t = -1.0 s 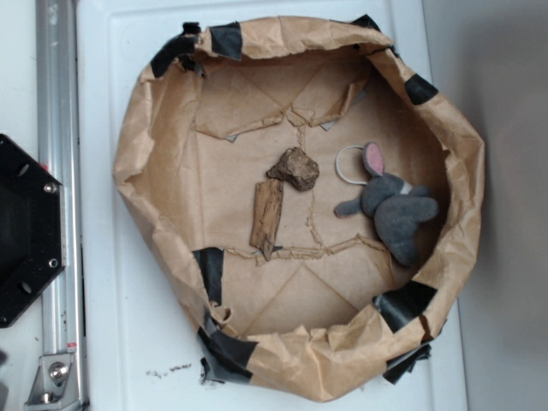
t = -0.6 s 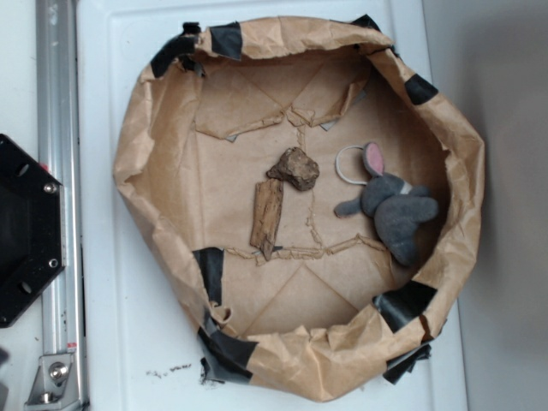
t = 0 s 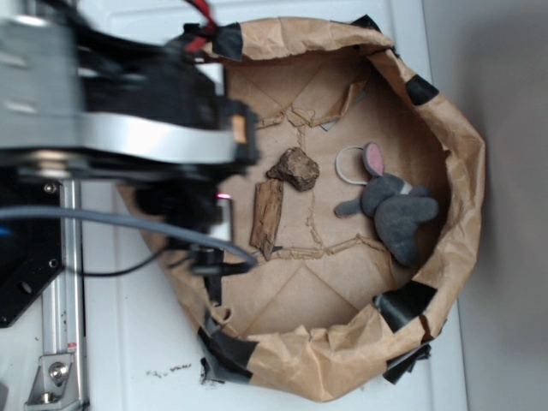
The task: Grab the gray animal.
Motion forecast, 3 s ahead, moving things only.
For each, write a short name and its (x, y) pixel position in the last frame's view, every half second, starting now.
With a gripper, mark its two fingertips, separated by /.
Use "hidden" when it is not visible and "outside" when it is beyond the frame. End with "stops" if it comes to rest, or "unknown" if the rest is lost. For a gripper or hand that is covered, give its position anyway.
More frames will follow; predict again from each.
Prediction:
gray plush bunny: (396, 210) (396, 209) (399, 204) (405, 205) (408, 199) (402, 202) (396, 201)
black robot gripper: (214, 104)/(221, 214) (310, 124)/(296, 228) (387, 169)/(357, 248) (403, 177)/(375, 241) (406, 175)/(380, 229) (396, 179)/(375, 226) (367, 170)/(346, 217)

